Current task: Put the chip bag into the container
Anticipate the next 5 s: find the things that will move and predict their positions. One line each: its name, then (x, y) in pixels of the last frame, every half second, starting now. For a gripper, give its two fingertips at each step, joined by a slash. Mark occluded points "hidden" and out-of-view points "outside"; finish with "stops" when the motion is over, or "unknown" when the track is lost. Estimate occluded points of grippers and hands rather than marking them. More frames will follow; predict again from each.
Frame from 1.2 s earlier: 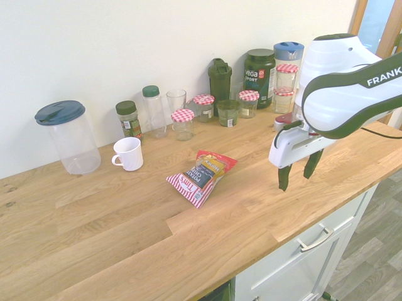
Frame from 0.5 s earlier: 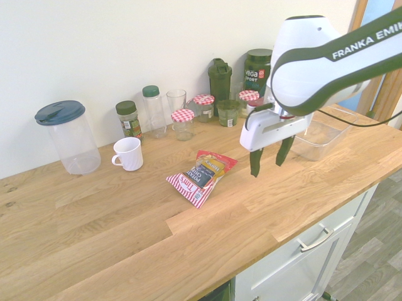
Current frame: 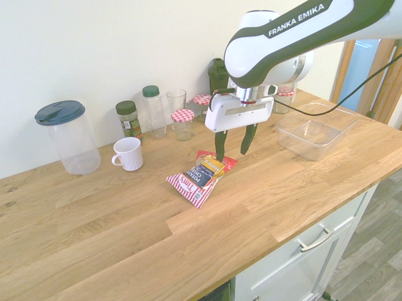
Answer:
red potato chip bag: (202, 176) (202, 176) (199, 177) (195, 178) (195, 178) (198, 174) (228, 163) (281, 138) (335, 115) (326, 114) (309, 116)
robot gripper: (220, 162)/(243, 154) (219, 168)/(241, 163) (218, 171)/(236, 167) (216, 172)/(229, 169) (223, 167)/(228, 166) (226, 156)/(229, 157) (240, 136)/(243, 137) (283, 108)/(287, 110) (336, 85)/(339, 87) (336, 83)/(339, 85) (326, 85)/(328, 87)

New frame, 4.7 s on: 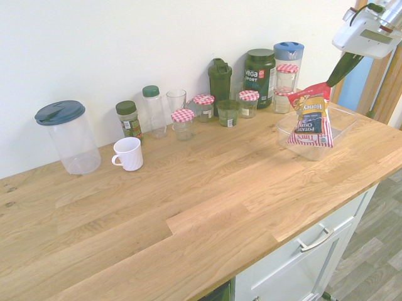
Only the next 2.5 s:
red potato chip bag: (312, 117) (307, 115) (315, 114) (319, 114) (322, 114) (325, 115)
robot gripper: (328, 85)/(330, 87) (325, 85)/(327, 87) (335, 86)/(338, 88) (337, 89)/(340, 91) (338, 93)/(343, 95) (340, 96)/(345, 98)

